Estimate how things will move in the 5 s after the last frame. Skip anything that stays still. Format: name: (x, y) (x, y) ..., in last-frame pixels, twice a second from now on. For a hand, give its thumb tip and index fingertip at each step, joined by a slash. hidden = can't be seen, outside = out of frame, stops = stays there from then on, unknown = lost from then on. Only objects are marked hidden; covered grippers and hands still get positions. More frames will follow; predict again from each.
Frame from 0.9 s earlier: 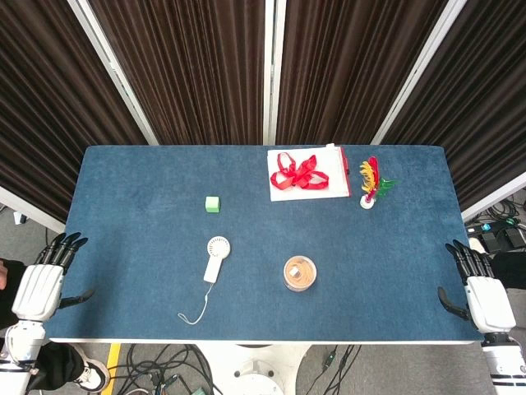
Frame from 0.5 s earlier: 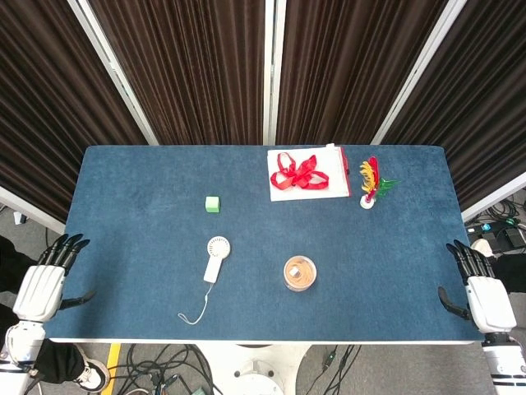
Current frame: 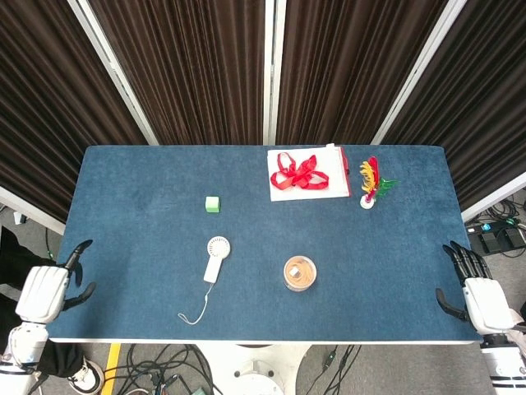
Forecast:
left robot hand: (95, 283)/(92, 240) (134, 297)/(146, 264) (178, 301)/(196, 273) (196, 297)/(215, 271) (198, 290)/(218, 264) (200, 286)/(219, 260) (199, 286)/(217, 259) (198, 285)/(216, 259) (199, 286)/(218, 260) (197, 283)/(215, 257) (175, 270)/(189, 239)

